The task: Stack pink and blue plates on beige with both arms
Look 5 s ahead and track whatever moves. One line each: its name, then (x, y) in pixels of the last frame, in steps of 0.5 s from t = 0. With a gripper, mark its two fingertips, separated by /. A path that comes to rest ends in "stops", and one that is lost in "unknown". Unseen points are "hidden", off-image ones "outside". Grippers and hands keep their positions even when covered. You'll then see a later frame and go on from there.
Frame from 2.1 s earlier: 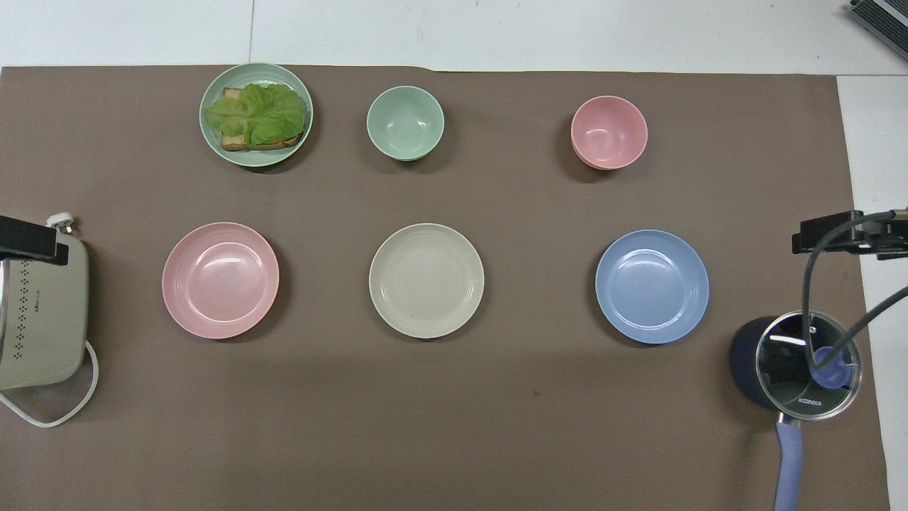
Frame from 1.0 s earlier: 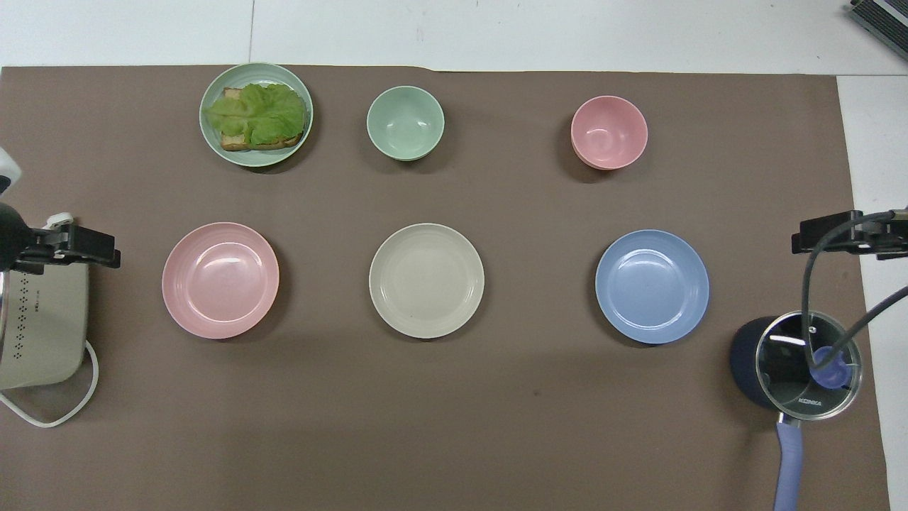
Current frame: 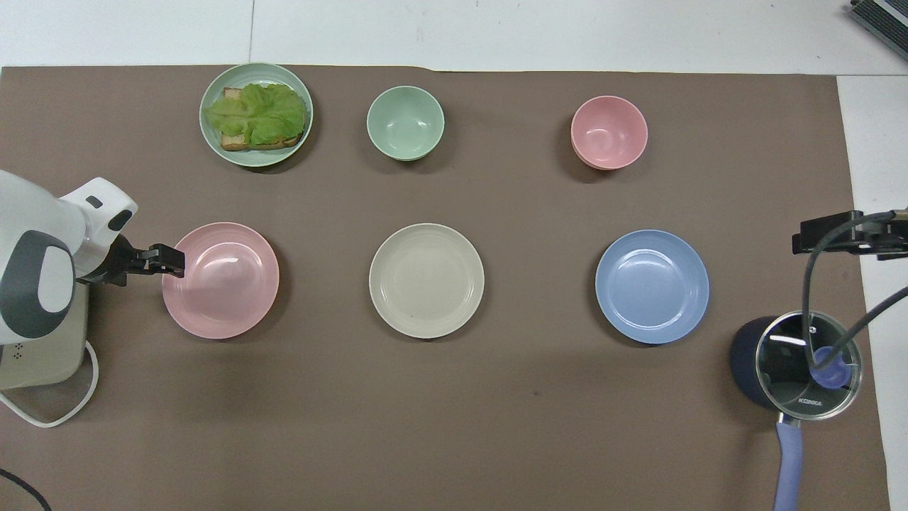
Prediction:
pink plate: (220, 280) (220, 280) (221, 281) (229, 288) (261, 275) (335, 273) (394, 273) (425, 277) stops
robot's left gripper: (177, 269)/(123, 278) (183, 284)/(131, 293) (173, 294)/(156, 297) (165, 299)/(162, 299) (190, 281)/(187, 281) (284, 282)/(282, 282) (352, 286)/(350, 287) (369, 289)/(366, 290) (380, 286)/(360, 291) (355, 254)/(303, 268) (209, 242)/(149, 251)
robot's right gripper: (879, 249)/(799, 244) (879, 250)/(799, 244) (880, 250)/(800, 244) (880, 250)/(800, 244) (880, 250)/(800, 244) (881, 251)/(801, 245) (881, 252)/(802, 245) (882, 252)/(802, 246) (882, 253)/(802, 247) (880, 252)/(801, 246) (863, 257)/(787, 251)

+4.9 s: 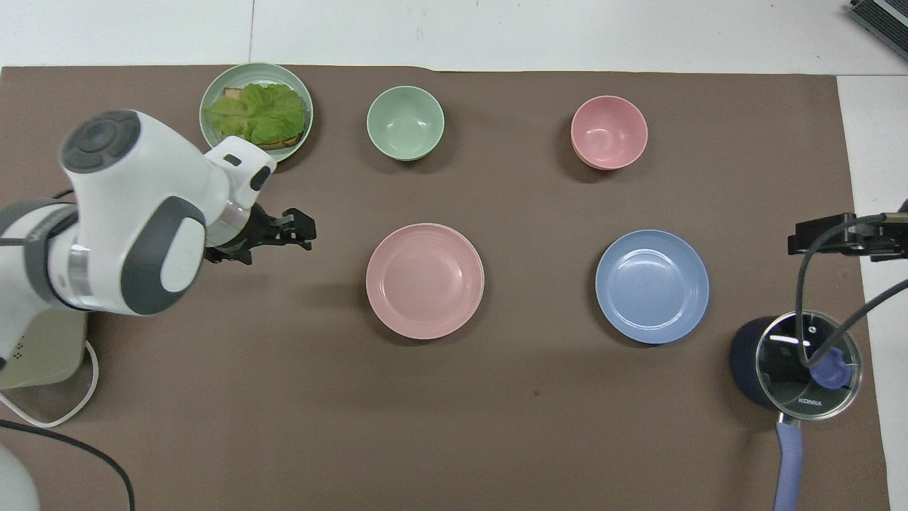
blue plate: (651, 287) (651, 287) (651, 287) (651, 287) (651, 285) (651, 273) (632, 250) (568, 241) (479, 252) (440, 266) (424, 276)
robot's left gripper: (222, 241)/(163, 251) (158, 237)/(90, 242) (108, 232)/(27, 236) (89, 251)/(3, 256) stops
robot's right gripper: (864, 256)/(788, 250) (813, 251)/(747, 246) (757, 240)/(703, 240) (729, 262)/(682, 262) (717, 270)/(682, 271) (702, 271)/(697, 271) (703, 240)/(700, 241) (630, 226)/(627, 226) (536, 243)/(533, 243) (495, 261)/(492, 261) (483, 270)/(481, 270)

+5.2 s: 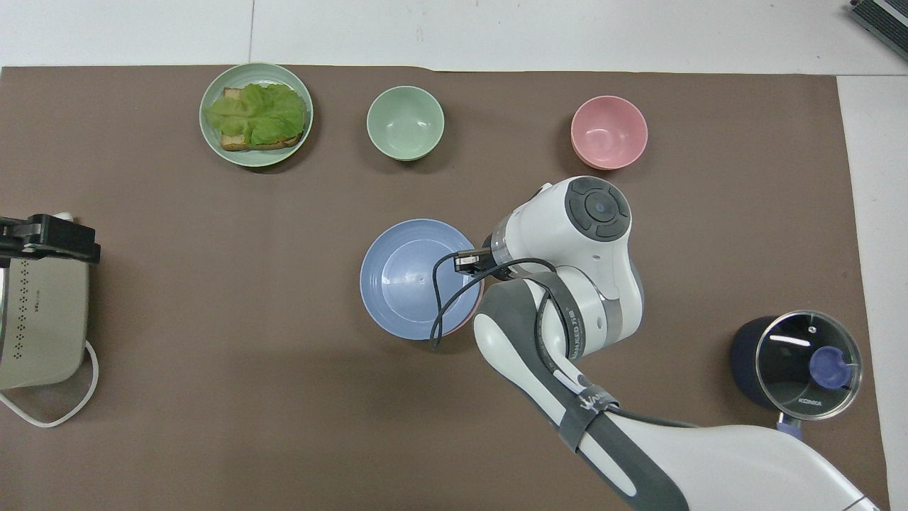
robot's right gripper: (479, 270)/(476, 270) (484, 263)/(482, 263) (486, 265)/(484, 265) (483, 266)/(479, 267) (511, 255)/(472, 260) (597, 207)/(543, 215) (644, 199)/(580, 203) (724, 208)/(648, 207) (800, 229)/(716, 222) (894, 265)/(804, 248) (867, 274)/(783, 264)

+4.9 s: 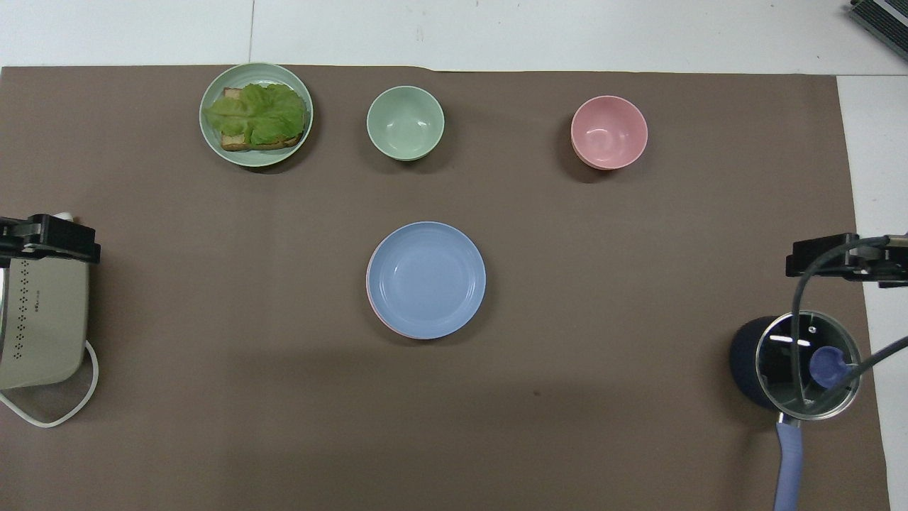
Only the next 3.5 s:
robot's right gripper: (877, 277)/(790, 266) (875, 270)/(791, 258) (872, 267)/(790, 258) (876, 267)/(795, 260) (876, 267)/(795, 262) (890, 273)/(808, 266) (900, 276)/(818, 268) (902, 276)/(821, 273)

